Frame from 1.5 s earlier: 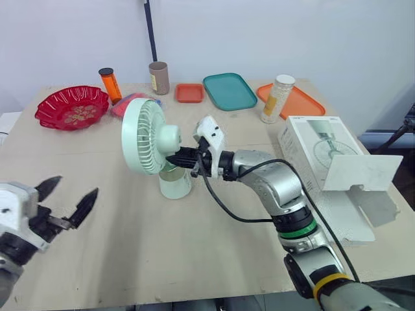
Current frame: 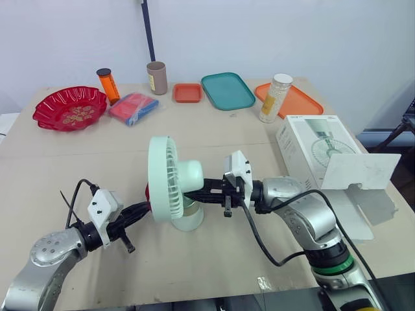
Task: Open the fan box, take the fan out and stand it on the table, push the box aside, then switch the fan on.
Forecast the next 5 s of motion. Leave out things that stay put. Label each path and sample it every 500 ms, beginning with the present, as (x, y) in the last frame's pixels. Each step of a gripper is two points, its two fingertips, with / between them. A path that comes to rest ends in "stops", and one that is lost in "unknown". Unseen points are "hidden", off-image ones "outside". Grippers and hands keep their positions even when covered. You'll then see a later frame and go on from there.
mint green desk fan: (176, 183) (174, 187) (174, 187) (174, 187) (173, 186) (172, 186) (172, 186) (171, 186) (178, 179) (189, 170) (194, 172)
left gripper: (156, 201)/(157, 204) (165, 204)/(166, 207) (174, 202)/(175, 204) (177, 200)/(178, 203) (179, 199)/(181, 201) (180, 199)/(181, 202) (173, 199)/(174, 202) (155, 196)/(156, 198) (144, 198)/(145, 200) (138, 202)/(140, 205) (138, 203)/(140, 206)
right gripper: (184, 183)/(182, 194) (184, 187)/(182, 198) (184, 187)/(183, 198) (184, 187)/(182, 198) (183, 186)/(181, 197) (182, 186)/(181, 197) (182, 186)/(181, 197) (182, 186)/(180, 197) (188, 180)/(187, 191) (198, 173)/(196, 184) (202, 175)/(201, 185)

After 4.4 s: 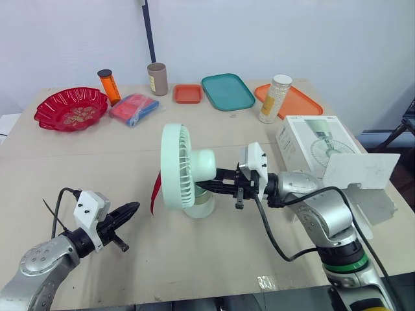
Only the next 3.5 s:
mint green desk fan: (187, 170) (194, 172) (195, 172) (196, 171) (200, 169) (202, 168) stops
left gripper: (138, 202)/(139, 205) (138, 203)/(140, 206) (139, 202)/(141, 205) (142, 201)/(143, 203) (144, 200)/(145, 203) (144, 201)/(146, 203) (135, 206)/(143, 218) (121, 214)/(138, 242)
right gripper: (196, 173)/(195, 183) (202, 174)/(201, 185) (203, 175)/(202, 185) (204, 173)/(202, 186) (208, 167)/(203, 193) (220, 167)/(212, 198) (242, 177)/(231, 208) (267, 190)/(253, 222)

